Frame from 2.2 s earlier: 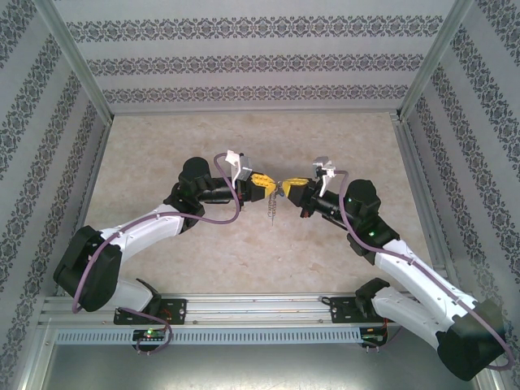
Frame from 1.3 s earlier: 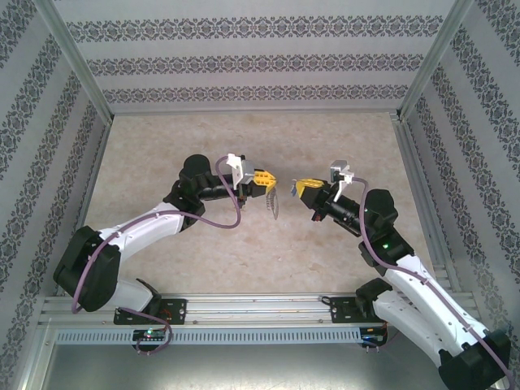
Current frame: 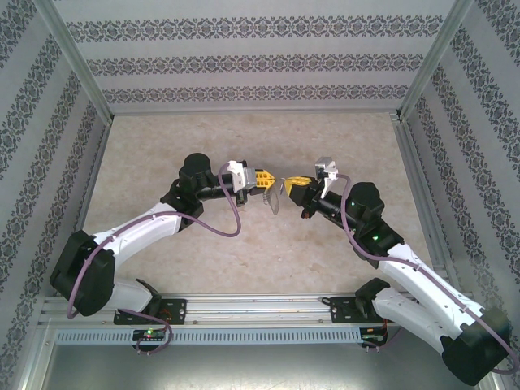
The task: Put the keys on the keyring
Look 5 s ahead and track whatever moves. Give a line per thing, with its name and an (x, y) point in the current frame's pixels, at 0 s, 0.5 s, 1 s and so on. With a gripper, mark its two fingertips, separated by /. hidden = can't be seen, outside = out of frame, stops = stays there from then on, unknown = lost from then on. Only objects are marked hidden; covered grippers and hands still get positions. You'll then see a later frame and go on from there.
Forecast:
metal holder with keyrings: (272, 197) (273, 197) (273, 197) (273, 197) (274, 196) (276, 195) (274, 195) (281, 192) (269, 174) (270, 177) (264, 180)
blue key: (282, 188) (281, 188) (281, 188) (282, 188) (281, 188) (282, 187) (283, 185) (284, 179) (275, 165) (276, 168) (272, 170)
robot's left gripper: (274, 180)/(274, 181) (275, 180)/(275, 180) (275, 180)/(275, 180) (276, 181)/(276, 181) (276, 181)/(276, 181) (278, 177)/(278, 177) (280, 174)/(280, 174) (279, 168)/(279, 169) (271, 157)/(271, 157) stops
robot's right gripper: (285, 182)/(286, 182) (282, 184)/(283, 184) (281, 182)/(282, 182) (280, 181)/(281, 180) (283, 180)/(284, 180) (286, 180)/(286, 180) (285, 179)/(286, 178) (298, 180)/(309, 175) (291, 176)/(301, 173) (283, 166)/(289, 163) (274, 164)/(276, 163)

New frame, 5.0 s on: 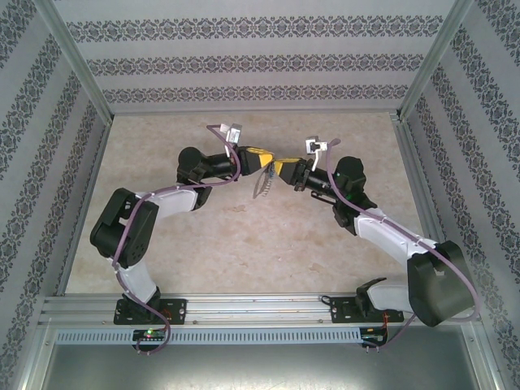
robot's left gripper: (271, 156)/(271, 156) (270, 153)/(270, 153) (266, 152)/(266, 152) (266, 153)/(266, 153) (267, 152)/(267, 152) (267, 152)/(267, 152) (267, 151)/(267, 151) (253, 135)/(254, 138) (257, 142)/(257, 146) (260, 146)/(260, 151) (266, 153)/(266, 157)
robot's right gripper: (274, 164)/(276, 163) (288, 164)/(294, 159) (281, 155)/(287, 152) (273, 152)/(277, 150) (270, 154)/(272, 151) (269, 153)/(270, 153) (270, 153)/(270, 152) (271, 156)/(272, 156) (275, 151)/(275, 151) (270, 157)/(270, 157) (269, 157)/(270, 157)

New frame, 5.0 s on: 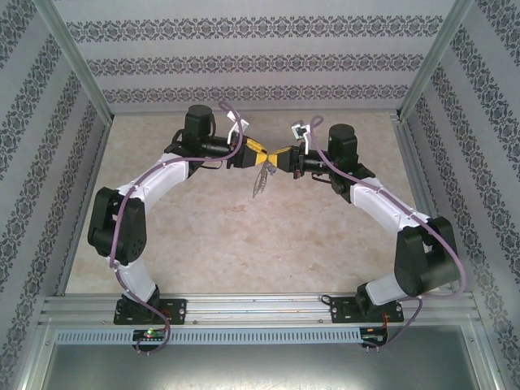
metal holder with keyrings: (262, 178) (265, 179) (266, 179) (266, 175) (264, 176) (266, 175) (267, 175) (257, 169) (262, 176) (261, 168) (261, 162)
blue key: (271, 169) (272, 169) (272, 167) (271, 163) (272, 160) (273, 157) (274, 157) (268, 161) (267, 165) (265, 155) (265, 154)
robot's left gripper: (266, 153)/(266, 158) (267, 159)/(267, 159) (267, 161)/(267, 161) (266, 151)/(266, 151) (268, 151)/(268, 151) (269, 152)/(269, 152) (267, 151)/(267, 151) (267, 150)/(267, 150) (266, 148)/(266, 149) (262, 141)/(262, 141) (262, 137)/(262, 137)
robot's right gripper: (269, 157)/(270, 157) (269, 158)/(269, 158) (280, 158)/(284, 154) (275, 171)/(283, 164) (270, 168)/(280, 162) (269, 163)/(275, 158) (270, 164)/(270, 163) (261, 171)/(261, 170) (281, 171)/(290, 164) (285, 149)/(291, 148) (268, 140)/(272, 139)

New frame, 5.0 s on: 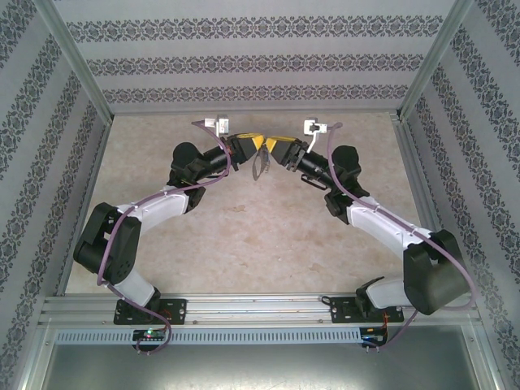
metal holder with keyrings: (261, 162) (258, 161) (260, 161) (262, 161) (266, 162) (265, 167) (263, 168) (262, 167) (264, 167) (266, 170) (269, 170)
robot's left gripper: (262, 137)/(262, 137) (262, 137)/(262, 137) (262, 136)/(262, 136) (262, 136)/(265, 139) (254, 123)/(257, 128) (260, 136)/(261, 140) (261, 139)/(262, 143) (266, 143)/(267, 146) (268, 144)/(268, 144) (266, 148)/(266, 148) (267, 144)/(267, 144)
robot's right gripper: (268, 140)/(272, 139) (265, 140)/(267, 140) (265, 139)/(265, 139) (271, 139)/(271, 139) (275, 141)/(275, 141) (270, 145)/(270, 144) (269, 145)/(270, 145) (269, 145)/(270, 145) (270, 144)/(271, 144) (280, 160)/(290, 157) (269, 169)/(281, 164)

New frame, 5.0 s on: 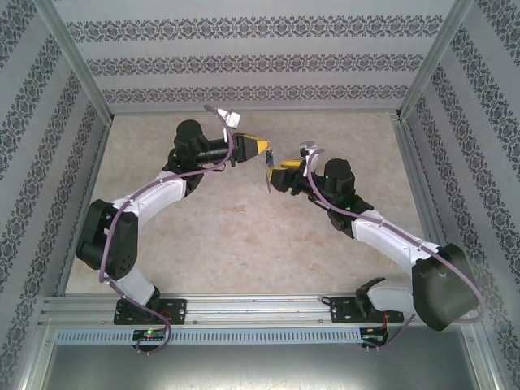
metal holder with keyrings: (269, 170) (271, 171) (259, 165) (259, 167) (265, 173) (262, 170) (259, 166) (257, 164) (257, 166) (259, 167) (264, 167)
robot's left gripper: (267, 144)/(267, 144) (271, 148)/(271, 148) (269, 147)/(269, 147) (267, 147)/(267, 147) (267, 146)/(267, 146) (262, 145)/(262, 145) (259, 143)/(259, 143) (260, 144)/(260, 144) (261, 144)/(261, 144) (261, 143)/(261, 143) (254, 136)/(258, 138)
robot's right gripper: (269, 169)/(281, 164) (272, 161)/(277, 159) (265, 168)/(265, 168) (261, 168)/(263, 167) (276, 173)/(292, 168) (281, 155)/(290, 154) (274, 144)/(277, 145) (265, 142)/(268, 143) (265, 142)/(265, 142) (264, 141)/(264, 141) (270, 141)/(270, 141)

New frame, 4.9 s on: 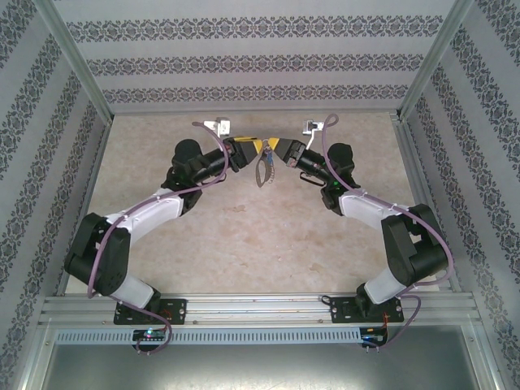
robot's left gripper: (256, 140)/(261, 142) (255, 136)/(259, 139) (260, 145)/(264, 147) (261, 147)/(264, 149) (261, 147)/(264, 149) (258, 146)/(262, 148) (260, 145)/(263, 148) (262, 148)/(264, 150) (264, 151)/(265, 152) stops
robot's right gripper: (269, 141)/(270, 141) (269, 145)/(269, 145) (268, 146)/(268, 146) (268, 147)/(268, 147) (268, 147)/(268, 147) (268, 147)/(268, 147) (268, 147)/(268, 147) (268, 147)/(268, 147) (268, 147)/(268, 147) (268, 147)/(268, 147) (280, 162)/(287, 162)

